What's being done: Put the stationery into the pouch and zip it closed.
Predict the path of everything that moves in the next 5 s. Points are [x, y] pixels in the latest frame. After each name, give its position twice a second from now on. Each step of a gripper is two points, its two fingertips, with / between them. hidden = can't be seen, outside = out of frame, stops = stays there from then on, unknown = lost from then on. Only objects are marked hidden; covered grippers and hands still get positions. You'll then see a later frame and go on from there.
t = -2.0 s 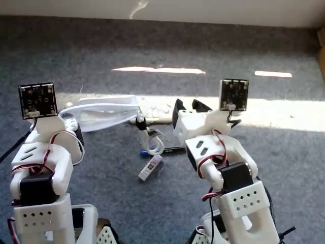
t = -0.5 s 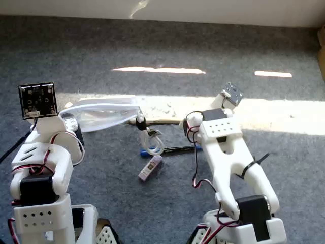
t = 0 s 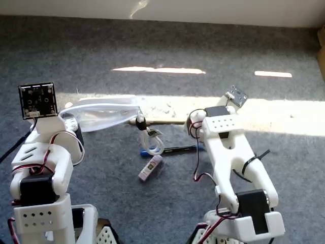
blue and black pen: [173, 150] [174, 154] [175, 157] [179, 150] [181, 133] [170, 138] [165, 131] [157, 125] [147, 128] [147, 121] [143, 112]
eraser in white and pink sleeve: [150, 168] [152, 177] [154, 185] stops
right gripper: [193, 142]/[204, 152] [192, 142]/[200, 149] [192, 141]/[197, 145] [195, 134]/[200, 138] [198, 114]/[203, 117] [184, 113]/[190, 116] [174, 109]/[181, 110] [166, 108]/[175, 107] [154, 116]/[164, 112] [155, 112]/[165, 107] [154, 103]/[163, 97]

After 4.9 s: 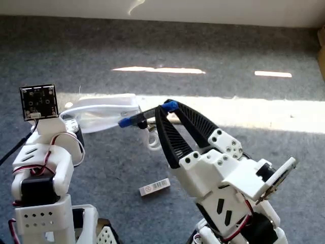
translucent mesh zipper pouch: [101, 113] [101, 113] [101, 114] [101, 114] [102, 114] [103, 114] [94, 108] [78, 99] [48, 95] [21, 104] [7, 117]
blue and black pen: [148, 114] [124, 104] [121, 108] [117, 112] [112, 118] [104, 121] hidden hidden hidden hidden [6, 121]
left gripper: [60, 117]/[64, 118] [60, 117]/[64, 118] [60, 117]/[64, 118] [60, 117]/[64, 118] [60, 117]/[64, 118] [61, 117]/[65, 118] [52, 114]/[56, 114] [36, 107]/[40, 107] [12, 108]/[13, 107] outside outside
right gripper: [159, 106]/[169, 100] [133, 94]/[141, 87] [129, 99]/[137, 93] [125, 105]/[132, 100] [121, 116]/[127, 112] [121, 126]/[132, 117] [126, 128]/[142, 115] [131, 127]/[151, 113] [134, 131]/[155, 118] [122, 131]/[142, 120] [101, 126]/[119, 116]

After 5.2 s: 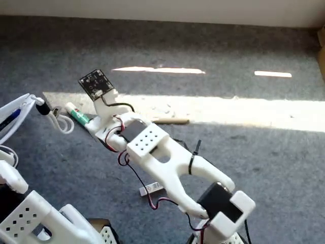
translucent mesh zipper pouch: [7, 117] [7, 118] [7, 118] [18, 113] [29, 108] [40, 103] [77, 105] [99, 109] [103, 110] stops
blue and black pen: [7, 121] [7, 125] [7, 125] [18, 118] [30, 111] [41, 104] [78, 103] [101, 105] hidden hidden hidden
green and white glue stick: [80, 117] [80, 117] [79, 119] [90, 118] [100, 117] [111, 116] [142, 125] [168, 135] [183, 152] [188, 161] [188, 161]
left gripper: outside outside outside outside outside [5, 119]/[9, 118] [37, 111]/[41, 111] [58, 109]/[62, 109] [61, 113]/[65, 113] [60, 115]/[64, 115] [61, 115]/[65, 116]
right gripper: [88, 125]/[105, 114] [78, 126]/[92, 115] [77, 126]/[86, 118] [87, 125]/[97, 117] [98, 124]/[108, 116] [108, 123]/[119, 115] [137, 130]/[149, 124] [162, 139]/[175, 134] [177, 155]/[190, 150] [179, 161]/[196, 156] [175, 158]/[194, 151]

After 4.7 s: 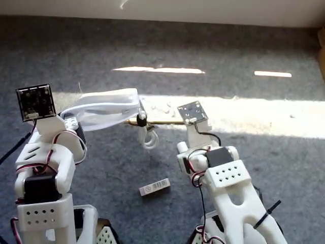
green and white glue stick: [188, 161] [188, 161] [187, 161] [186, 162] [186, 166] [187, 170] [186, 165] [180, 146] [163, 142] [148, 139] [132, 136]
right gripper: [179, 160]/[198, 155] [173, 156]/[192, 149] [175, 156]/[191, 150] [177, 155]/[189, 151] [176, 158]/[189, 154] [176, 162]/[189, 157] [174, 153]/[188, 148] [167, 135]/[182, 131] [151, 136]/[166, 128] [135, 135]/[148, 125] [119, 135]/[130, 123]

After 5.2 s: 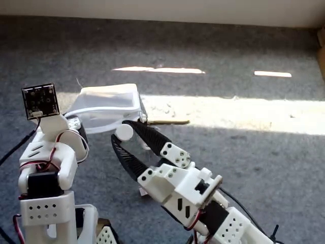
green and white glue stick: [126, 135] [119, 120] [114, 109] [111, 110] [105, 100] [102, 97] [99, 95] stops
right gripper: [113, 135]/[123, 121] [107, 119]/[117, 107] [102, 107]/[112, 96] [102, 109]/[113, 98] [108, 110]/[124, 95] [120, 108]/[137, 93] [133, 105]/[150, 92] [151, 101]/[166, 95] [168, 96]/[183, 99] [179, 96]/[193, 104] [174, 105]/[186, 114]

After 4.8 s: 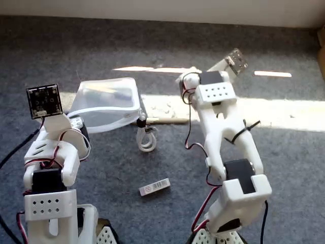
translucent mesh zipper pouch: [105, 105] [105, 105] [105, 105] [104, 105] [104, 105] [104, 105] [104, 106] [100, 105] [114, 100] [125, 100] [131, 109]
beige and gold pen: [156, 121] [156, 121] [156, 121] [156, 119] [156, 120] [166, 105] [169, 116] [174, 100] [180, 107] [186, 110] [193, 109]
left gripper: [67, 115]/[71, 116] [67, 115]/[71, 116] [67, 115]/[71, 116] [64, 116]/[69, 116] [64, 116]/[69, 116] [64, 116]/[69, 116] [64, 116]/[69, 116] [60, 111]/[64, 112] [69, 98]/[73, 100] [78, 93]/[83, 95] [88, 98]/[92, 100]
right gripper: [180, 99]/[193, 108] [165, 113]/[176, 124] [162, 115]/[172, 125] [166, 116]/[170, 121] [169, 111]/[173, 116] [179, 93]/[183, 97] [178, 98]/[183, 100] [185, 79]/[191, 82] [191, 83]/[198, 86] [196, 86]/[205, 89] [201, 90]/[211, 92]

